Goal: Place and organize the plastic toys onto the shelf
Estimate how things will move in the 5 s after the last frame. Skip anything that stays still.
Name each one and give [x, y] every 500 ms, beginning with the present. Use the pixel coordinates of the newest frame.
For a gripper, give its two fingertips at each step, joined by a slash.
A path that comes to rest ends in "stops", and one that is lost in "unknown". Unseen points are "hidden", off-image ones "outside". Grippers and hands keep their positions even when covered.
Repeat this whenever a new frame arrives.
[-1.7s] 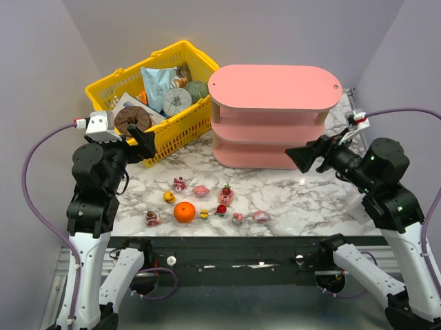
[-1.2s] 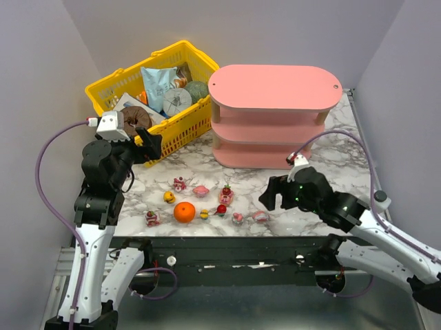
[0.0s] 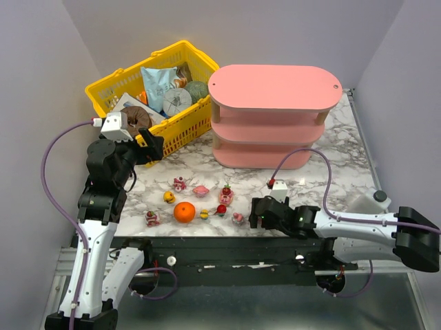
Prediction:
robot's right gripper: [250, 218]/[270, 217] [252, 216]/[266, 216] [257, 208]/[272, 209] [275, 163]/[290, 166] [289, 141]/[306, 144] [287, 140]/[303, 143] [286, 133]/[302, 136] stops

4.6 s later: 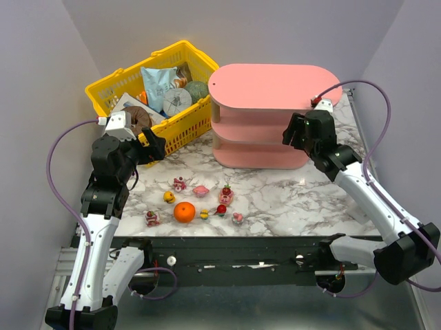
robot's right gripper: [285, 133]/[302, 136] [285, 132]/[302, 135] [286, 129]/[301, 132] [282, 130]/[305, 132] [285, 134]/[309, 136] [294, 145]/[305, 147] [294, 148]/[294, 148] [299, 139]/[299, 139] [302, 138]/[302, 138] [297, 144]/[315, 148] [290, 140]/[313, 139]

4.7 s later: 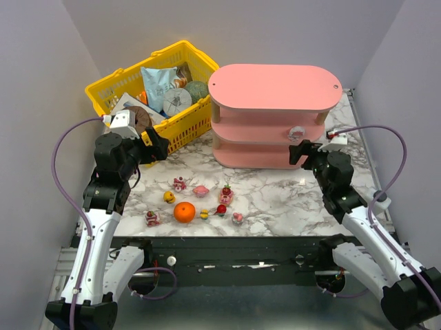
robot's right gripper: [292, 145]/[313, 147] [286, 141]/[309, 139] [283, 136]/[305, 134] [284, 134]/[302, 132] [288, 132]/[306, 131] [291, 130]/[308, 130] [290, 130]/[313, 129] [288, 133]/[311, 132] [293, 135]/[317, 137] [294, 142]/[316, 142] [252, 190]/[269, 181]

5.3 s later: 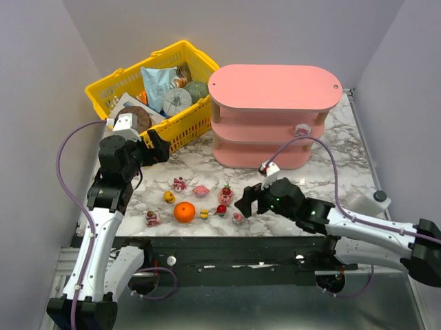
robot's right gripper: [236, 202]/[254, 193] [225, 201]/[243, 193] [229, 220]/[248, 213] [227, 218]/[245, 214] [234, 217]/[245, 215] [245, 204]/[255, 200] [235, 206]/[250, 198] [237, 203]/[257, 197] [237, 208]/[258, 207] [238, 204]/[256, 205] [241, 201]/[252, 202]

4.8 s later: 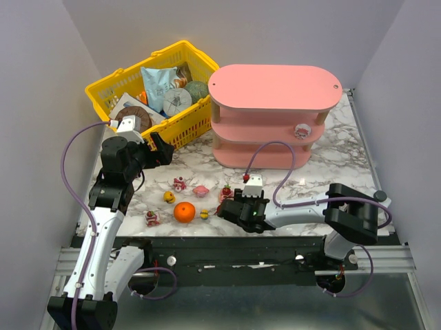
robot's right gripper: [239, 203]/[252, 204] [244, 197]/[255, 198] [247, 178]/[259, 177] [259, 150]/[272, 149] [267, 141]/[279, 142] [267, 139]/[280, 139] [269, 140]/[281, 141] [269, 138]/[282, 139] [270, 136]/[282, 137] [270, 133]/[282, 135] [271, 133]/[283, 134]

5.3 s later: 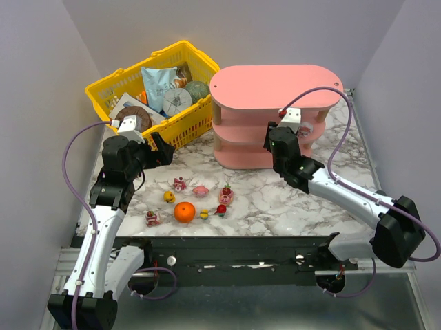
robot's right gripper: [271, 132]/[283, 133] [271, 133]/[285, 134] [270, 136]/[290, 137] [265, 142]/[289, 139] [238, 180]/[257, 169] [224, 193]/[243, 186] [208, 197]/[226, 190] [199, 194]/[218, 186] [196, 198]/[215, 193] [192, 198]/[210, 194] [192, 197]/[209, 193]

